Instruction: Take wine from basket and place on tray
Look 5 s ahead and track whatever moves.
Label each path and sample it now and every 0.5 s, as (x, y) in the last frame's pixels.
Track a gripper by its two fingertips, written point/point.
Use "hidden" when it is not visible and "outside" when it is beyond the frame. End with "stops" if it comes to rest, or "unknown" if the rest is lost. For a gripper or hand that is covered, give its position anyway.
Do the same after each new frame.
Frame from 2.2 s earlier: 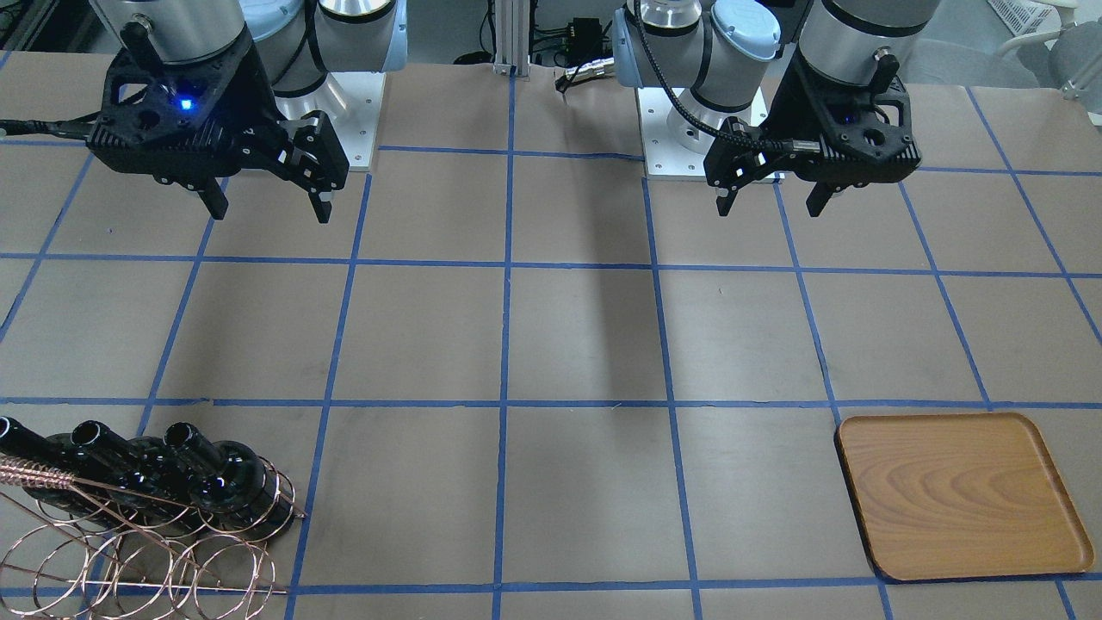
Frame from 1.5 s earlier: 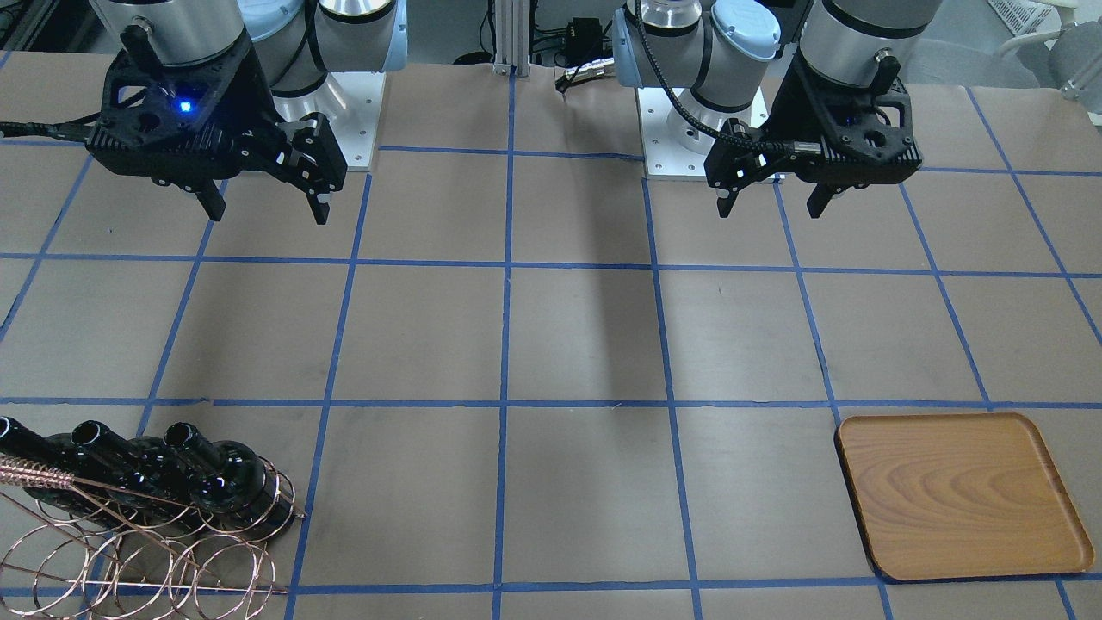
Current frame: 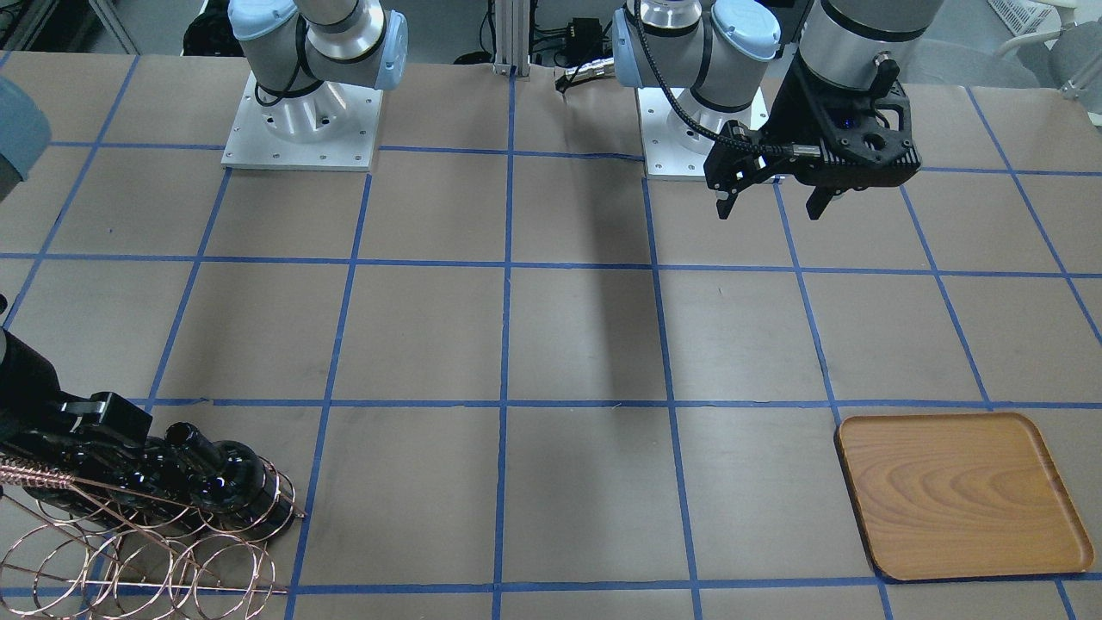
dark wine bottle: (146, 468) (146, 468) (146, 468) (128, 436) (113, 389) (214, 299) (316, 289) (417, 282) (519, 276) (532, 276) (532, 276)
robot's left gripper: (806, 214)/(725, 214) (807, 214)/(725, 214) (807, 214)/(726, 214) (807, 214)/(725, 215) (809, 215)/(727, 216) (813, 218)/(732, 218) (829, 218)/(748, 220) (853, 221)/(772, 226) (890, 229)/(808, 231) stops
robot's right gripper: (131, 447)/(34, 441) (153, 447)/(69, 444) (137, 444)/(101, 443) (114, 427)/(80, 427) (78, 330)/(40, 329) (195, 236)/(162, 233) (365, 208)/(338, 203) (483, 207)/(459, 199) (545, 220)/(524, 211) (552, 223)/(531, 214) (562, 226)/(518, 207)

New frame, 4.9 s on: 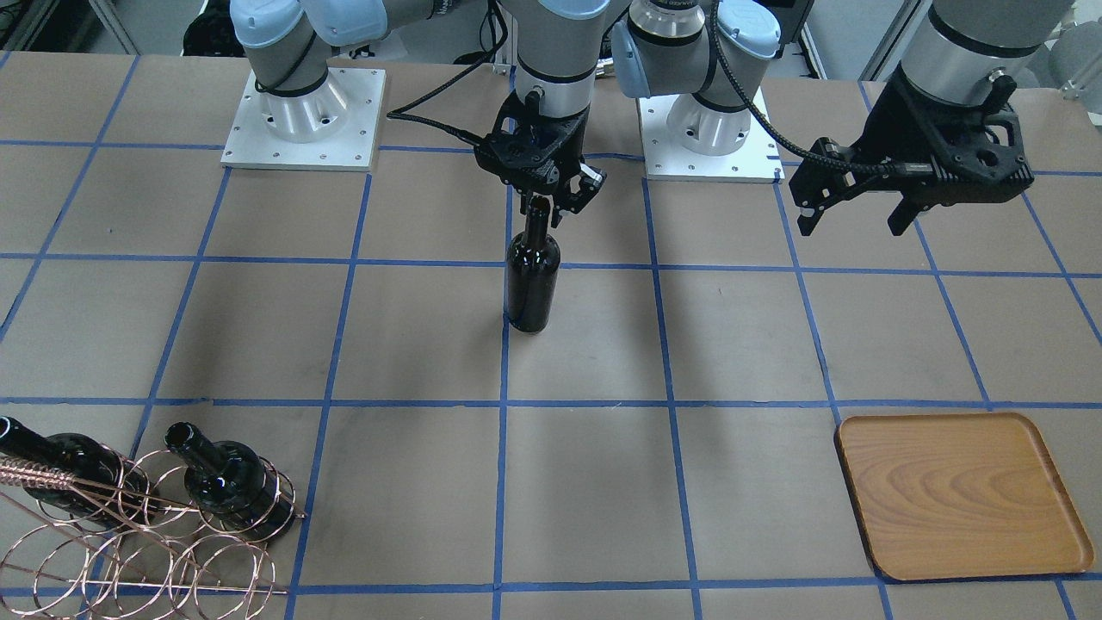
dark wine bottle: (532, 276) (532, 276) (532, 276) (532, 276) (532, 276) (532, 276) (532, 276) (532, 276) (569, 285) (621, 298) (710, 332)
robot's left gripper: (886, 228)/(804, 229) (885, 229)/(803, 230) (861, 228)/(781, 226) (748, 207)/(668, 199) (639, 196)/(563, 184) (585, 212)/(515, 201) (561, 234)/(500, 223) (552, 237)/(509, 229) (550, 233)/(526, 229) (599, 238)/(573, 232) (783, 286)/(753, 280)
robot's right gripper: (559, 225)/(521, 208) (571, 226)/(507, 201) (478, 229)/(402, 210) (366, 208)/(279, 196) (358, 171)/(262, 167) (357, 176)/(257, 180) (357, 184)/(258, 187) (352, 189)/(254, 192) (350, 188)/(251, 190) stops

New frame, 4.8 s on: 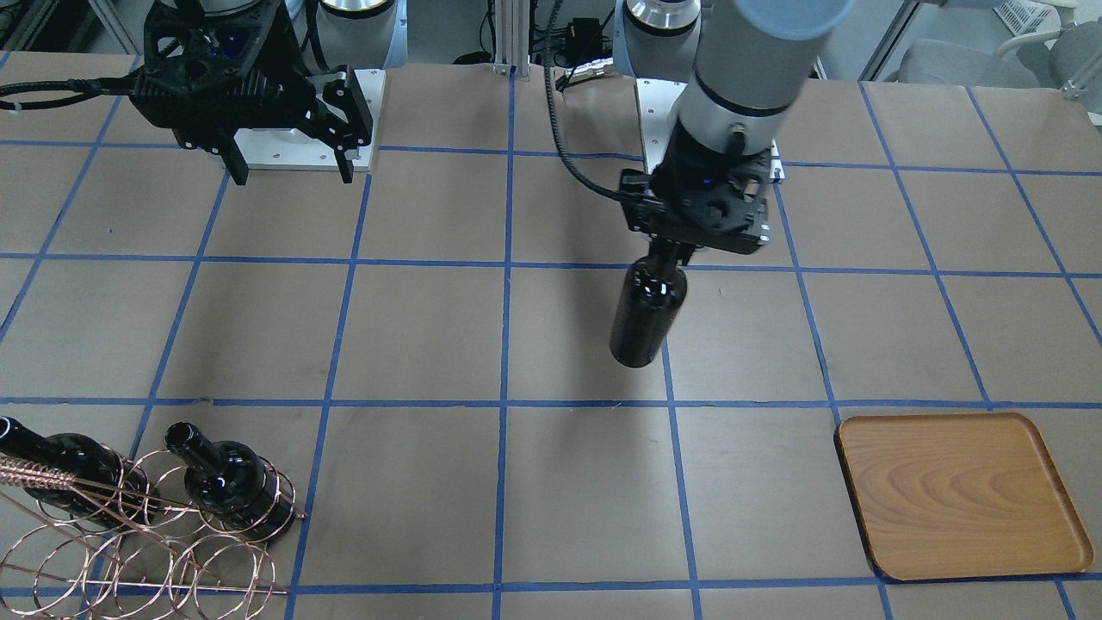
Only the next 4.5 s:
dark wine bottle: (649, 305) (779, 364) (908, 423) (1013, 470) (1016, 471) (1015, 477) stops
robot's left gripper: (680, 258)/(651, 252) (888, 319)/(858, 315) (1031, 402)/(1000, 399) (1094, 430)/(1065, 427) (1097, 434)/(1069, 431) outside/(1067, 430) outside/(1045, 343) (982, 261)/(894, 259) (844, 211)/(755, 207) (816, 198)/(728, 192)

